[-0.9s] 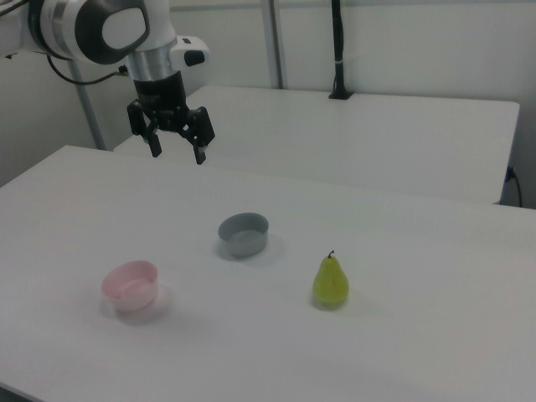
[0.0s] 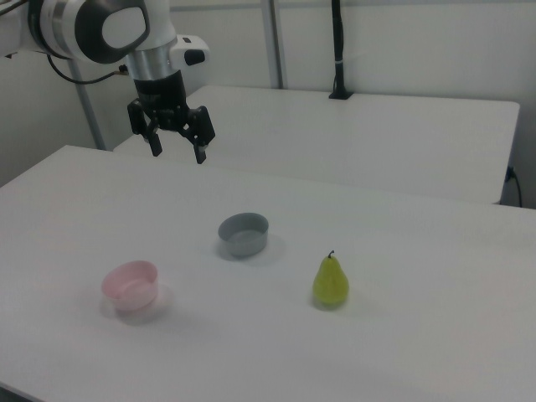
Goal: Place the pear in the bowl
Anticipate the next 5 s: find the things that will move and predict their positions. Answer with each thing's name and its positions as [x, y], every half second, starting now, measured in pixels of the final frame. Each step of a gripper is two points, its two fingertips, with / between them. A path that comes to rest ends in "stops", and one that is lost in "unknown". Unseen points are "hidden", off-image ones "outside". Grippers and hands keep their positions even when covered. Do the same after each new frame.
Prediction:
green pear: [331, 282] [331, 282] [331, 282] [331, 282] [331, 282] [331, 282] [332, 282] [333, 281] [314, 257] [278, 221] [226, 192]
gripper: [201, 161]/[161, 155] [216, 162]/[171, 162] [248, 170]/[200, 174] [315, 200]/[266, 207] [341, 240]/[294, 245] [350, 264]/[306, 268] [354, 282]/[312, 285] [349, 284]/[318, 286] [334, 266]/[301, 267] [298, 229]/[264, 227] [252, 189]/[219, 184]

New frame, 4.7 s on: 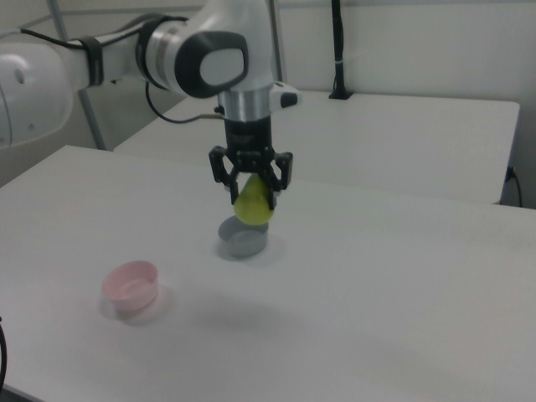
green pear: [254, 200] [200, 185] [147, 169] [128, 190] [127, 229] [127, 259] [130, 273] [131, 280] stops
gripper: [274, 210]/[240, 206] [221, 165]/[188, 159] [159, 165]/[127, 158] [142, 212]/[111, 206] [138, 251]/[109, 246] [141, 265]/[113, 262] [146, 279]/[118, 276] [154, 276]/[116, 273] [151, 257]/[112, 253] [166, 198]/[126, 192] [196, 171]/[156, 162]

